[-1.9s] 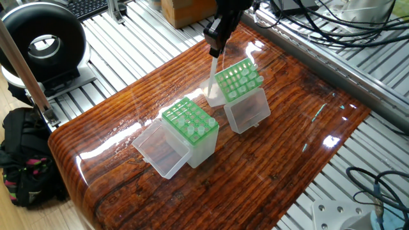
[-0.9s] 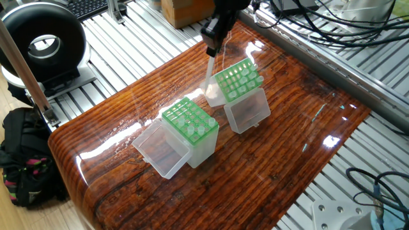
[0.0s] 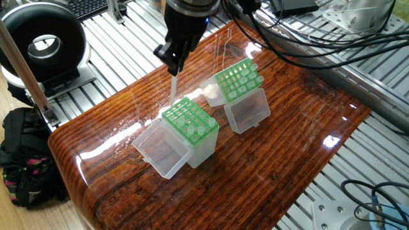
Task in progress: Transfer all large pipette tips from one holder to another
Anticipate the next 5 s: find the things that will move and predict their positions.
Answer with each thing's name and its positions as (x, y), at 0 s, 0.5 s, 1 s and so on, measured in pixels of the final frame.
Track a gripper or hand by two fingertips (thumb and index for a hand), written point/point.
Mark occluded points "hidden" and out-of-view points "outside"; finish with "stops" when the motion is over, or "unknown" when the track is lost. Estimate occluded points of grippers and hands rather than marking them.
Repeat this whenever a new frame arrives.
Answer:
large translucent pipette tip: (174, 90) (176, 94) (177, 95) (179, 97) (179, 98) (176, 97) stops
gripper: (172, 73)/(176, 70) (176, 80)/(180, 76) (177, 81)/(181, 78) (176, 81)/(180, 78) (174, 80)/(178, 77) (174, 80)/(178, 77) (173, 81)/(178, 77) (172, 84)/(177, 79) (170, 86)/(178, 79) (170, 85)/(178, 78) (179, 73)/(186, 65)

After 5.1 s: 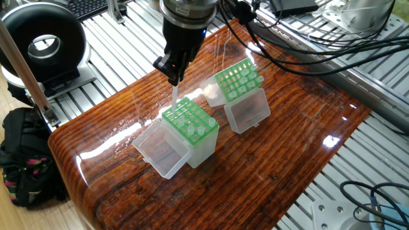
large translucent pipette tip: (174, 99) (174, 105) (173, 119) (173, 125) stops
human hand: outside outside outside outside outside outside (182, 63)/(196, 54) (199, 87)/(217, 70) stops
gripper: (180, 72)/(187, 65) (194, 63)/(200, 55) (202, 56)/(208, 48) (204, 54)/(209, 45) (207, 54)/(212, 46) (209, 57)/(215, 49) (214, 65)/(217, 57) (196, 72)/(202, 65) (180, 72)/(185, 67) (167, 75)/(173, 70) (184, 77)/(188, 72)

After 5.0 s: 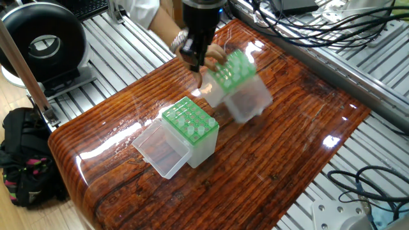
large translucent pipette tip: (221, 91) (243, 91) (247, 91) stops
green-topped tip holder with clear lid: (235, 86) (252, 84) (255, 84) stops
gripper: (186, 77)/(191, 72) (209, 79)/(212, 73) (228, 73)/(233, 65) (252, 70)/(255, 62) (250, 69)/(254, 61) (242, 72)/(246, 65) (244, 78)/(248, 71) (246, 82)/(250, 74) (247, 83)/(251, 75) stops

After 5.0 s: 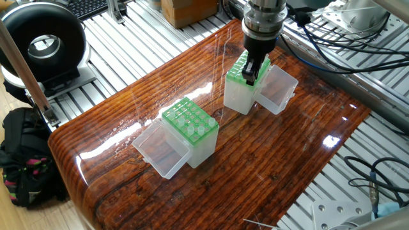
gripper: (248, 85)/(252, 79) (248, 84)/(251, 79) (249, 82)/(251, 78) (249, 80)/(252, 76) (250, 76)/(253, 72) (250, 72)/(253, 67) (248, 68)/(251, 63) (248, 65)/(250, 60) (250, 60)/(252, 56) (251, 56)/(253, 52) (251, 52)/(253, 47)

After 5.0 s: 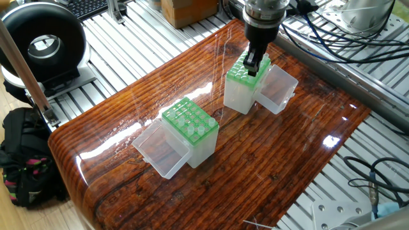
large translucent pipette tip: (249, 86) (251, 67) (243, 65) (243, 65) (205, 72) (199, 77) (198, 90) (197, 98) stops
green-topped tip holder with clear lid: (255, 84) (238, 86) stops
gripper: (251, 52)/(253, 48) (249, 50)/(251, 45) (233, 53)/(236, 48) (208, 56)/(213, 52) (200, 63)/(205, 60) (201, 73)/(206, 70) (202, 78)/(206, 75) (198, 81)/(202, 77) (197, 83)/(202, 80) (195, 84)/(200, 80) (194, 86)/(199, 83)

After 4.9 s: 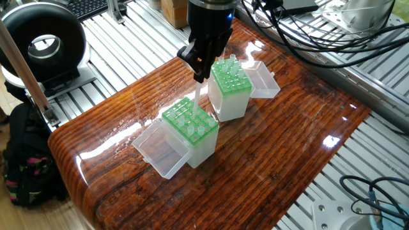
large translucent pipette tip: (197, 98) (196, 101) (195, 105) (194, 107) (194, 108) (194, 109) (193, 111) (193, 111) (192, 126) (192, 133) (192, 133)
gripper: (194, 85)/(199, 82) (195, 87)/(200, 83) (195, 88)/(199, 85) (195, 89)/(199, 86) (194, 92)/(199, 88) (194, 94)/(199, 90) (191, 97)/(200, 91) (191, 97)/(201, 90) (201, 80)/(209, 72) (216, 61)/(221, 53) (230, 59)/(234, 52)

